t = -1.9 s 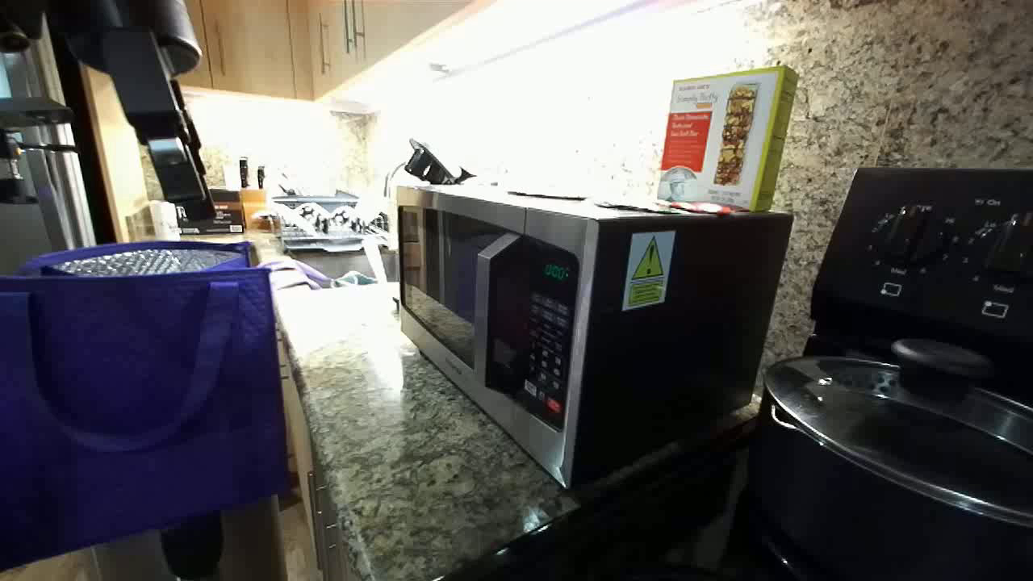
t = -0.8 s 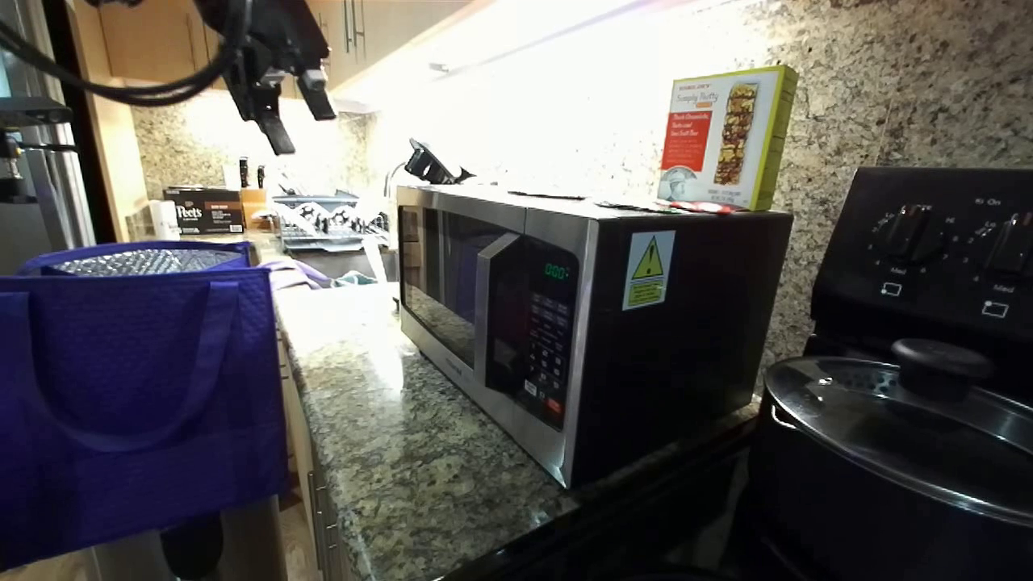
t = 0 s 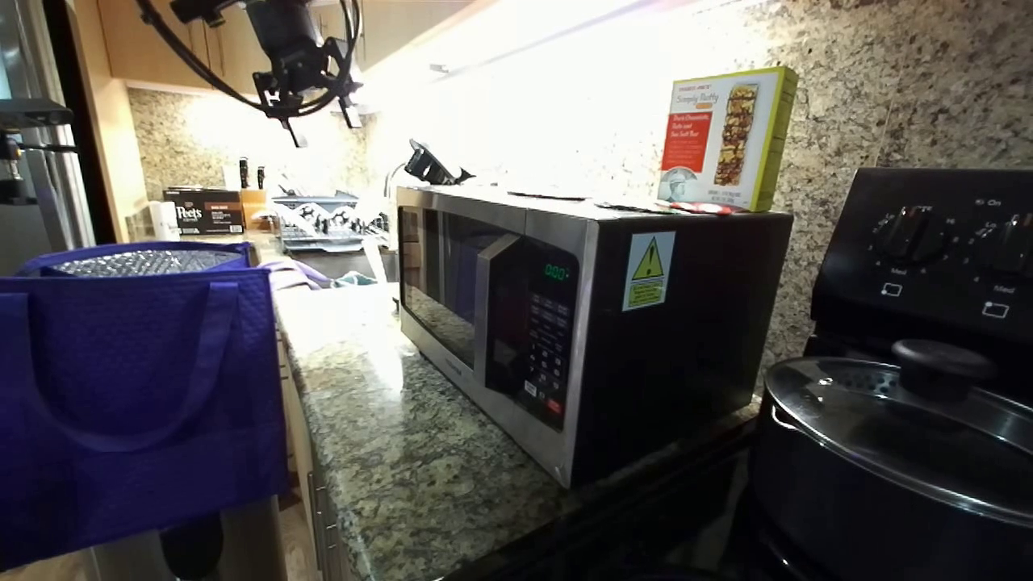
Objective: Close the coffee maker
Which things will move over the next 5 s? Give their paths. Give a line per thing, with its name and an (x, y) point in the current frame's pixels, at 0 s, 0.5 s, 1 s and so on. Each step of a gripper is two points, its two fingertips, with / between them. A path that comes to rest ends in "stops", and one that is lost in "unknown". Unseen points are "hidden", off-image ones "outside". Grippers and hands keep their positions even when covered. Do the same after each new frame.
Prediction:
gripper: (354, 128)/(307, 146) (366, 157)/(323, 166) (367, 149)/(316, 163) (355, 131)/(305, 148) (358, 132)/(308, 149) (386, 104)/(337, 121) (408, 110)/(372, 126) (406, 108)/(384, 130) (379, 124)/(356, 144) (392, 130)/(370, 149) (395, 134)/(364, 150)

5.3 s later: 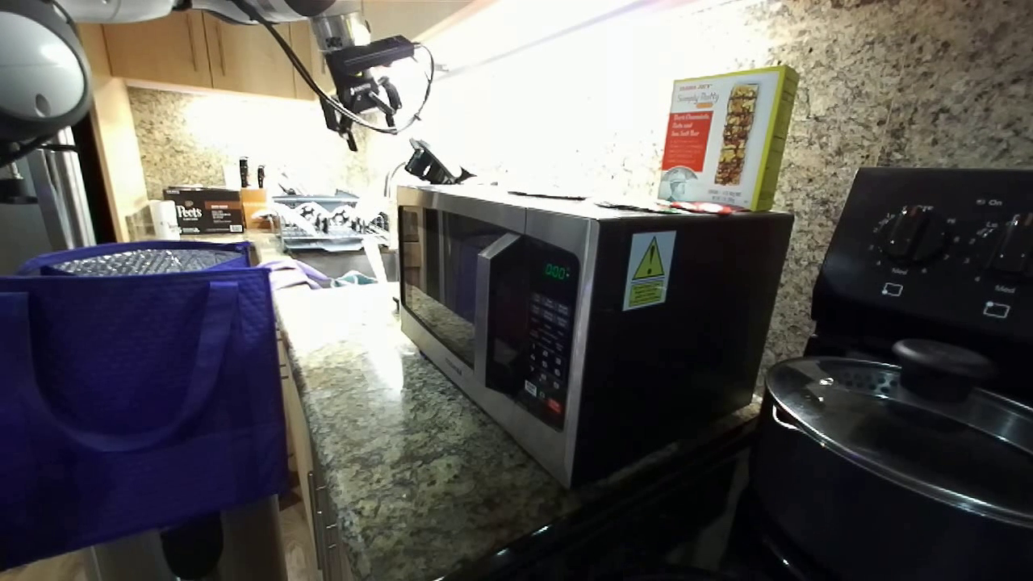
gripper: (394, 136)/(356, 151) (398, 130)/(360, 148) (405, 144)/(369, 165) (405, 137)/(370, 160) (405, 124)/(373, 150) (420, 127)/(391, 153) (409, 132)/(383, 157) (406, 141)/(378, 163) (401, 145)/(371, 166) (394, 163)/(360, 179) (381, 204)/(340, 208)

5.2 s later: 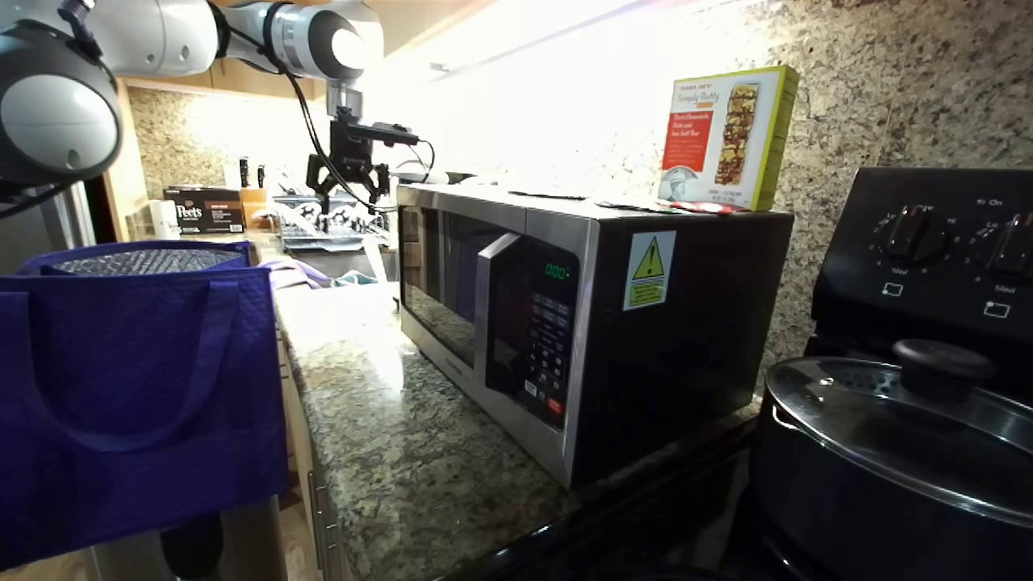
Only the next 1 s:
gripper: (371, 216)/(327, 216) (348, 198)/(299, 193) (317, 158)/(260, 148)

